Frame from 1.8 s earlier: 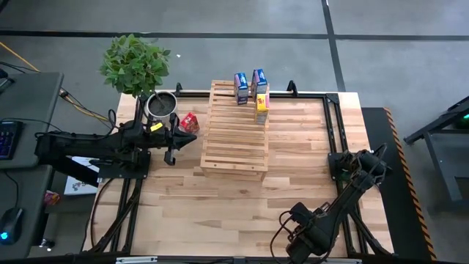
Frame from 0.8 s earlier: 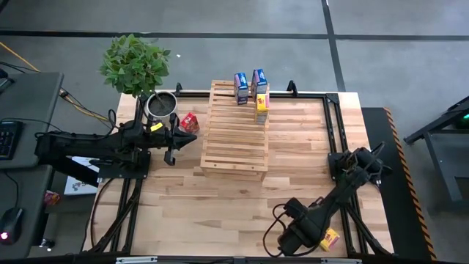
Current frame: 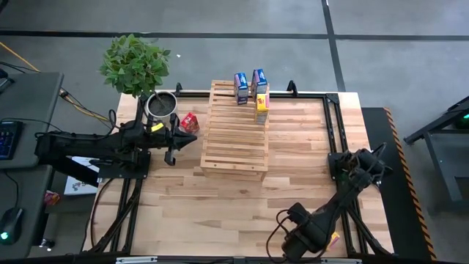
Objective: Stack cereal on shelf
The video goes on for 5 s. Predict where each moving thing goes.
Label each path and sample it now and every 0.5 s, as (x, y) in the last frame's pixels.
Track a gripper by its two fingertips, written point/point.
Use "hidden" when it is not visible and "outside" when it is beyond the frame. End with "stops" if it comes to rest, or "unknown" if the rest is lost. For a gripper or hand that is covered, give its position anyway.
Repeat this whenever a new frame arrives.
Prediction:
red cereal box: hidden hidden hidden hidden hidden hidden (287, 236) (263, 181) (246, 136) (256, 136) (263, 134)
robot's right gripper: (303, 233)/(318, 221) (306, 233)/(322, 221) (306, 233)/(322, 221) (305, 235)/(320, 223) (306, 236)/(320, 225) (310, 233)/(318, 227) (287, 233)/(294, 225) (254, 171)/(261, 161) (253, 140)/(259, 131) (275, 136)/(282, 128) (273, 136)/(280, 129)

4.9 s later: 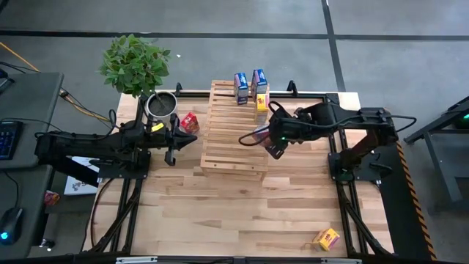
red cereal box: (264, 136) (261, 130) (259, 131) (259, 133) (261, 135) (259, 137) (269, 153) (279, 168) (304, 199) (288, 174) (281, 176)
robot's right gripper: (273, 137)/(279, 130) (270, 131)/(277, 124) (268, 135)/(274, 128) (263, 133)/(270, 126) (271, 138)/(277, 131) (263, 138)/(268, 130) (276, 148)/(281, 140) (289, 170)/(295, 164) (301, 199)/(308, 192) (286, 176)/(293, 169) (280, 174)/(286, 166)

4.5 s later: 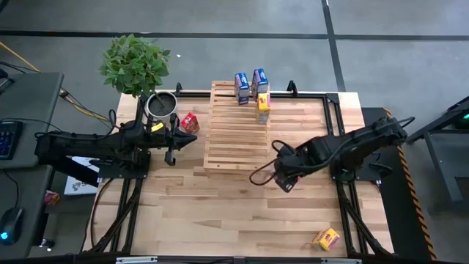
red cereal box: (288, 174) (281, 176) (275, 145) (264, 135) (260, 133) (258, 132) (257, 132) (258, 130) (259, 129) stops
robot's right gripper: (286, 176)/(293, 169) (280, 174)/(286, 166) (285, 154)/(291, 147) (269, 132)/(276, 126) (265, 132)/(272, 126) (262, 134)/(268, 127) (261, 133)/(267, 126) (261, 131)/(269, 123) (259, 127)/(268, 117) (251, 124)/(259, 112) (259, 115)/(269, 102)

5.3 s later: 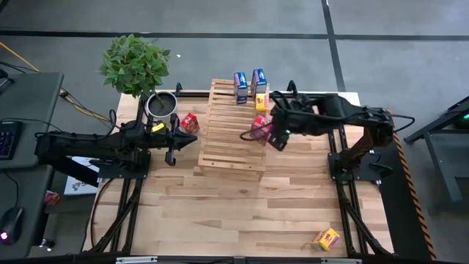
robot's left gripper: (198, 138)/(198, 138) (198, 138)/(198, 138) (197, 138)/(197, 138) (197, 138)/(197, 138) (197, 138)/(197, 138) (197, 138)/(197, 138) (197, 138)/(197, 138) (196, 140)/(196, 140) (183, 116)/(187, 122) (179, 114)/(188, 122) (179, 114)/(188, 122)
robot's right gripper: (272, 127)/(281, 114) (296, 127)/(298, 125) (280, 123)/(280, 123) (267, 129)/(267, 129) (264, 138)/(264, 138) (264, 141)/(264, 141) (262, 141)/(262, 141) (277, 135)/(277, 135) (288, 132)/(288, 132) stops

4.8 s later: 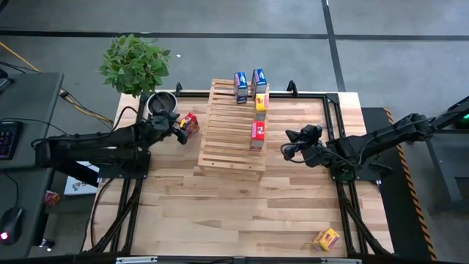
red cereal box: (190, 124) (190, 124) (190, 124) (190, 124) (189, 124) (186, 124) (190, 120) (200, 116) (215, 128) (230, 140) (234, 136)
robot's left gripper: (180, 115)/(189, 123) (181, 117)/(189, 125) (182, 119)/(191, 126) (184, 120)/(191, 126) (184, 120)/(189, 125) (183, 125)/(188, 129) (184, 113)/(188, 119) (198, 106)/(202, 112) (215, 128)/(216, 136) (230, 134)/(231, 142) (234, 129)/(235, 137)

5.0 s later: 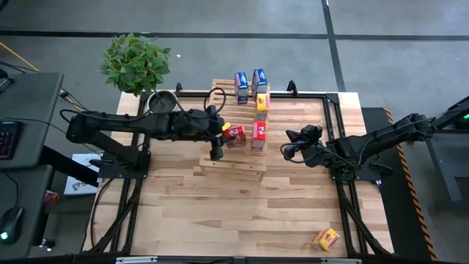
robot's left gripper: (234, 129)/(235, 137) (237, 128)/(238, 138) (236, 125)/(237, 137) (215, 118)/(217, 127) (215, 124)/(215, 124) (225, 130)/(225, 130) (227, 133)/(227, 133) (231, 138)/(231, 138) (232, 145)/(232, 145) stops

